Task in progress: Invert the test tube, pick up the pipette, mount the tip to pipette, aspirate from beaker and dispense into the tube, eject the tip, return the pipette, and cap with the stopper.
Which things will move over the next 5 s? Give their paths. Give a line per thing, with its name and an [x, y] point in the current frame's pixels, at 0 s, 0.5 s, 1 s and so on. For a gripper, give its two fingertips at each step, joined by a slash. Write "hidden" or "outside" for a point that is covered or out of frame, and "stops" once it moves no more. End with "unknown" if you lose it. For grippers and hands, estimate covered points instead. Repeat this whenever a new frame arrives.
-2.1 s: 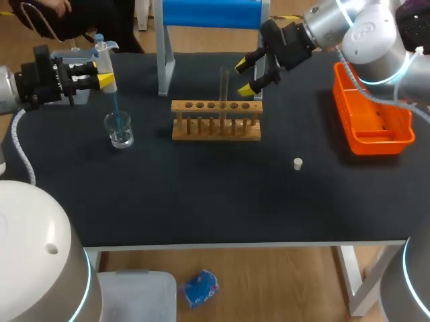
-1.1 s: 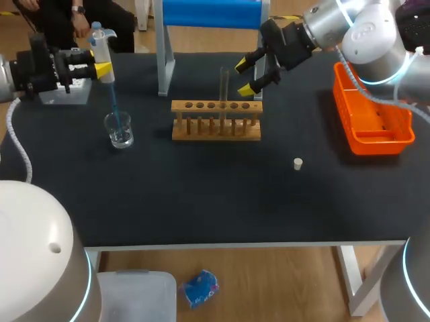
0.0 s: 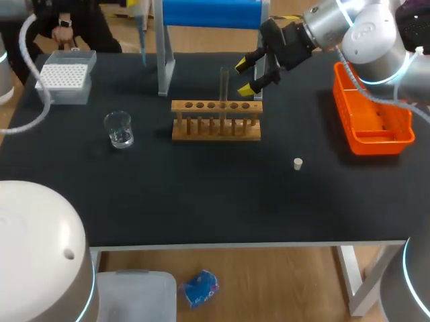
white pipette with blue tip: [139, 13] [175, 15] [200, 17] [201, 17] [205, 16] [214, 13] [220, 12] stops

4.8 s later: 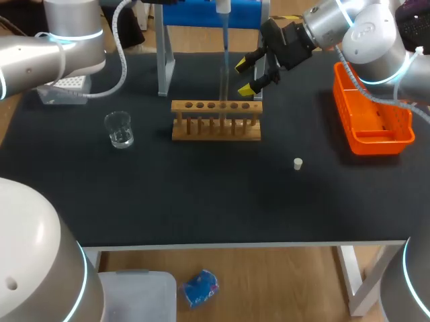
white pipette with blue tip: [224, 13] [220, 13] [221, 14] [221, 15] [221, 15] [222, 16] [222, 16] [222, 17] [222, 19] stops
robot's left gripper: outside outside outside outside outside outside outside/[229, 2] outside/[229, 5] [229, 4]/[228, 9] [229, 7]/[229, 12] [229, 9]/[228, 14]

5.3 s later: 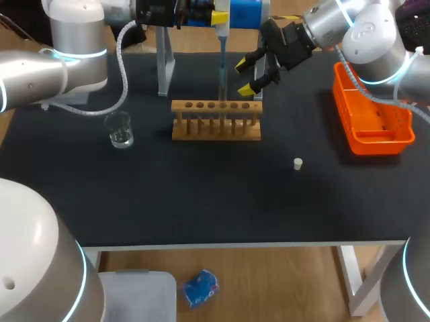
robot's right gripper: [238, 94]/[235, 73] [238, 94]/[235, 73] [238, 94]/[235, 73] [239, 91]/[236, 70] [262, 61]/[257, 39] [274, 28]/[266, 5] [276, 26]/[267, 3] [270, 6]/outside outside outside outside

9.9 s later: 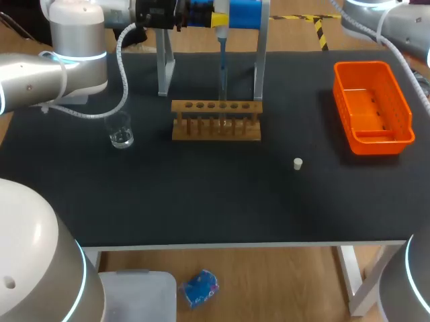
robot's right gripper: outside outside outside [282, 23]/[273, 5] [283, 56]/[278, 36] [277, 68]/[274, 46] [263, 93]/[262, 67] [253, 94]/[252, 70] [248, 90]/[248, 67] stops

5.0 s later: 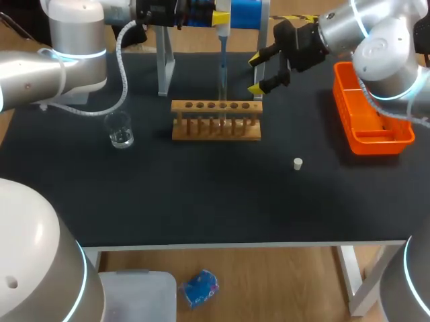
white pipette with blue tip: [223, 22] [223, 18] [224, 15] [224, 15] [226, 14] [234, 13] [246, 24] [247, 44] [244, 60] [241, 78] [242, 86]
robot's left gripper: [230, 9]/[230, 15] [230, 3]/[229, 8] outside/[231, 0] outside outside outside outside/[258, 3] [256, 39]/[256, 47] [255, 41]/[256, 49] [247, 66]/[249, 74] [246, 78]/[249, 85]
robot's right gripper: [248, 91]/[248, 67] [248, 91]/[248, 67] [248, 91]/[248, 67] [248, 91]/[248, 67] [248, 91]/[248, 67] [248, 91]/[248, 67] [255, 88]/[254, 61] [277, 113]/[271, 81] [281, 120]/[276, 88] [279, 120]/[273, 92] [262, 119]/[257, 93]

